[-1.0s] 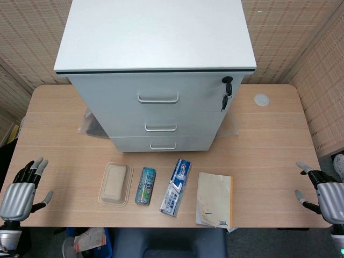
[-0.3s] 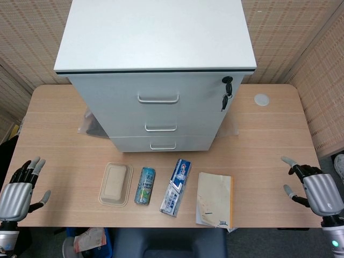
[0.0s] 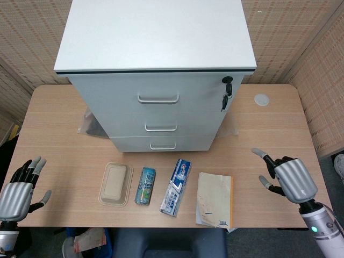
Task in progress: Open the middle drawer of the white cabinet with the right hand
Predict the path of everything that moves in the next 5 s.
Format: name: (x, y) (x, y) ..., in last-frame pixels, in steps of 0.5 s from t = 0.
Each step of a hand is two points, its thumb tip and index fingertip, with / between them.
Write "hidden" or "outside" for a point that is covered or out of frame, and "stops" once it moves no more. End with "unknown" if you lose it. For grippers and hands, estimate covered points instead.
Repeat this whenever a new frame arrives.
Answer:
white middle drawer: (160, 124) (160, 124) (160, 124) (160, 124) (160, 124) (160, 125) (160, 129) (160, 133) (160, 136) (160, 140) (160, 141)
right robot hand: (261, 177)/(253, 150) (219, 162)/(204, 139) (200, 154)/(183, 131) (190, 150)/(175, 128) (185, 148)/(171, 128) (184, 150)/(168, 130) (186, 156)/(168, 137) (188, 163)/(171, 145) (190, 169)/(172, 151) (191, 176)/(170, 159) (193, 183)/(168, 166)

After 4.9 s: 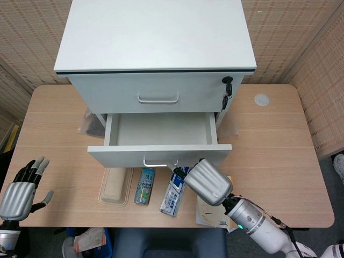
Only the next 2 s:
right robot hand: (192, 182)/(168, 164) (196, 188)/(169, 170) (222, 189)/(197, 163) (267, 184)/(254, 157) (294, 181)/(288, 154)

